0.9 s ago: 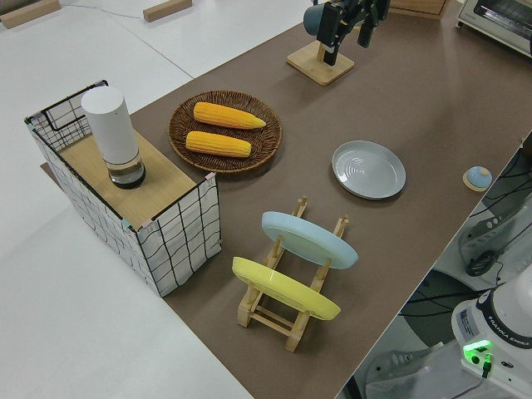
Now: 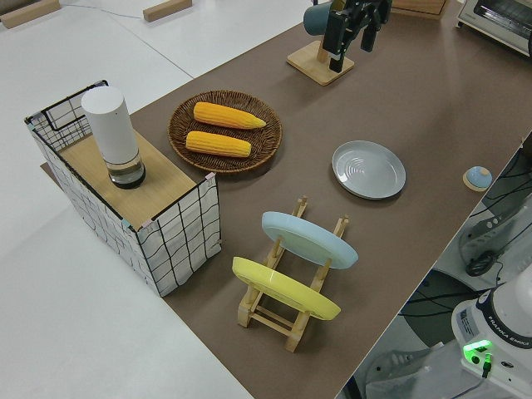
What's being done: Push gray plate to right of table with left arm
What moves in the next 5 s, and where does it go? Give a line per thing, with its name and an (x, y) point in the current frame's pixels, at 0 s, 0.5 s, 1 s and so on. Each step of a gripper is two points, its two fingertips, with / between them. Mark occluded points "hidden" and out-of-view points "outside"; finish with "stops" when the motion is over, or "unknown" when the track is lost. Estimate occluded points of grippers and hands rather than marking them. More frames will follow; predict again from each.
gray plate: (369, 170) (369, 170) (369, 170) (369, 170) (369, 170) (369, 170) (369, 170) (369, 170) (380, 155) (395, 138) (409, 120)
black robot gripper: (335, 71)/(367, 51) (343, 99)/(373, 78) (352, 128)/(380, 105) (352, 149)/(379, 126) (352, 171)/(378, 147) (352, 189)/(376, 167) (352, 192)/(367, 177) (351, 195)/(358, 187) (364, 180)/(369, 174) (381, 160)/(385, 155) (397, 140)/(401, 136)

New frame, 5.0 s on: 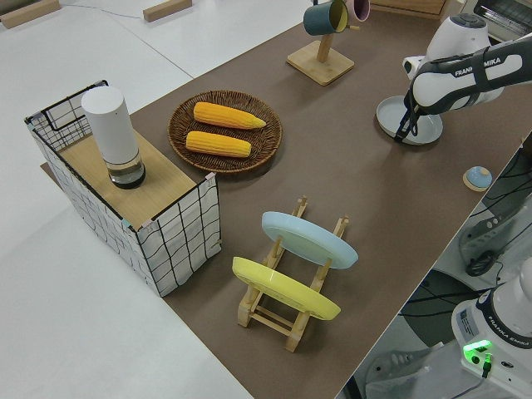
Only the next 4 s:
gray plate: (409, 120) (426, 99) (441, 86) (449, 81) (452, 80) stops
black robot gripper: (397, 140)/(401, 136) (417, 119)/(421, 115) (435, 105)/(438, 102) (442, 99)/(446, 96) (443, 97)/(447, 93) (439, 96)/(445, 90) (417, 96)/(429, 84) (394, 96)/(413, 78) (381, 96)/(403, 74)

